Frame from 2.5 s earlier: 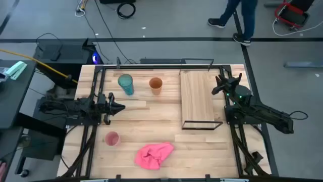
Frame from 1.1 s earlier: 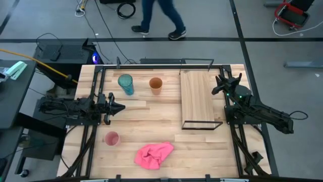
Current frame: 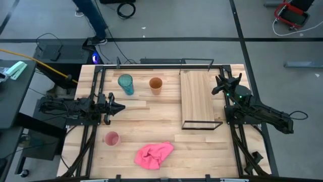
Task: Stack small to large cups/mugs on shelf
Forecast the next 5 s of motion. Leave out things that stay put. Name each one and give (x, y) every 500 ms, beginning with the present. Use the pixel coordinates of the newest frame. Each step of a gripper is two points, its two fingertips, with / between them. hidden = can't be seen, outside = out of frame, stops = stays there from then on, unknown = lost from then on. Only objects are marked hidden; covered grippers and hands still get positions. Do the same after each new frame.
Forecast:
robot's left gripper: (125, 107)/(125, 108) (125, 107)/(125, 108) (125, 107)/(125, 108) (125, 107)/(125, 108) (125, 107)/(125, 108) (125, 106)/(125, 106) (122, 100)/(122, 101) (120, 97)/(120, 98) stops
robot's right gripper: (216, 76)/(218, 75) (216, 76)/(218, 75) (216, 76)/(218, 75) (216, 76)/(218, 75) (216, 76)/(218, 75) (216, 76)/(218, 75) (218, 71)/(218, 72) (229, 63)/(228, 62) (201, 61)/(202, 60) (179, 67)/(181, 66) (164, 71)/(168, 69)

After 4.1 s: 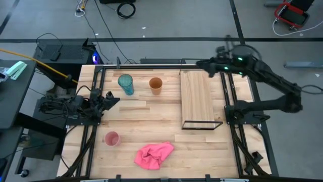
orange cup: (156, 86) (156, 86) (156, 86) (156, 86) (155, 86) (156, 86) (157, 87) (159, 90) (166, 100) (175, 117) (189, 137)
robot's right gripper: (195, 64)/(196, 63) (175, 69)/(177, 67) (163, 73)/(167, 71) (159, 81)/(163, 79) (159, 83)/(163, 81) (159, 83)/(162, 82) (160, 83)/(161, 82) (161, 85)/(162, 85) (169, 91)/(169, 91) (171, 107)/(171, 107) (196, 132)/(196, 132)

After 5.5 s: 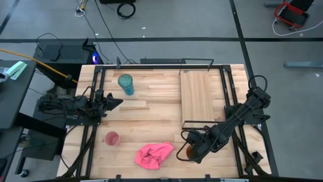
pink cup: (113, 139) (113, 139) (113, 139) (113, 139) (113, 139) (113, 139) (113, 139) (113, 139) (113, 139) (113, 139) (122, 130)
robot's left gripper: (123, 101)/(123, 101) (123, 101)/(123, 101) (123, 101)/(123, 101) (118, 95)/(118, 96) (114, 94)/(114, 96) (105, 112)/(105, 113) (101, 129)/(101, 130) (105, 134)/(107, 135) (107, 132)/(109, 134) (107, 133)/(109, 135) (110, 136)/(110, 136)
robot's right gripper: (196, 147)/(196, 147) (195, 143)/(195, 143) (194, 143)/(195, 142) (193, 144)/(194, 141) (193, 144)/(196, 139) (191, 141)/(194, 137) (179, 125)/(182, 121) (178, 121)/(180, 115) stops

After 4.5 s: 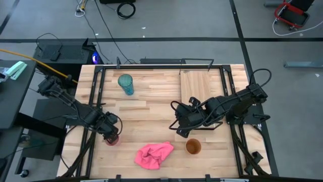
pink cup: (113, 139) (122, 130) (132, 121) (147, 111) (162, 104) (168, 106) (168, 106) stops
robot's left gripper: (107, 133)/(109, 135) (110, 136)/(110, 136) (122, 129)/(122, 129) (145, 101)/(145, 101) (162, 98)/(162, 98) (166, 101)/(166, 101) (166, 101)/(166, 101) (167, 100)/(167, 101) (164, 96)/(165, 98) (147, 82)/(149, 85) (115, 94)/(118, 96)
robot's right gripper: (178, 120)/(180, 115) (178, 120)/(180, 115) (180, 119)/(182, 114) (189, 99)/(193, 94) (197, 92)/(200, 88) (205, 94)/(209, 91) (200, 96)/(203, 93) (199, 96)/(202, 93) (192, 95)/(195, 93) (182, 93)/(185, 91) (178, 97)/(181, 94)

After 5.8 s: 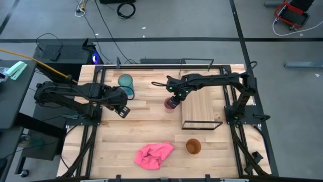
pink cup: (171, 105) (170, 105) (174, 100) (196, 93) (201, 104) (198, 112) stops
robot's right gripper: (173, 103)/(176, 101) (172, 103)/(174, 102) (173, 97)/(173, 97) (200, 85)/(200, 85) (204, 104)/(204, 104) (202, 108)/(202, 108) stops

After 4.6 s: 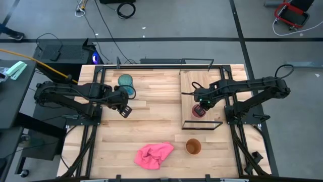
robot's right gripper: (202, 108)/(202, 108) (202, 109)/(203, 107) (201, 102)/(203, 100) (208, 121)/(210, 119) (204, 142)/(206, 140) (199, 143)/(201, 141) (198, 144)/(201, 142) (199, 145)/(201, 143) (197, 146)/(200, 144) (197, 143)/(197, 143) (193, 129)/(193, 129)

